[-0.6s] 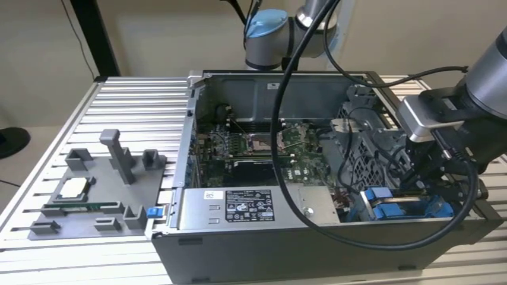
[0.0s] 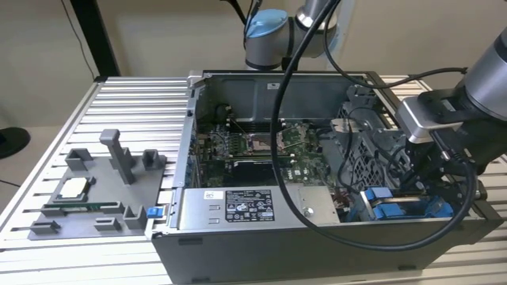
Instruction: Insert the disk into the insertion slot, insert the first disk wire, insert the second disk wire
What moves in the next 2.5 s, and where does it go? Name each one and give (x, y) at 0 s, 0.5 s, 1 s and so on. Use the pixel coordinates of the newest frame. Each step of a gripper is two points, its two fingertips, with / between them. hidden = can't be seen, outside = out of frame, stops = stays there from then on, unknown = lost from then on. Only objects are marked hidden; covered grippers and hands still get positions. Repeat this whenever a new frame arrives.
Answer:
gripper: (411, 184)/(411, 184) (411, 184)/(411, 184) (410, 185)/(410, 185) (401, 156)/(430, 208) (407, 147)/(438, 199) (414, 136)/(447, 189)

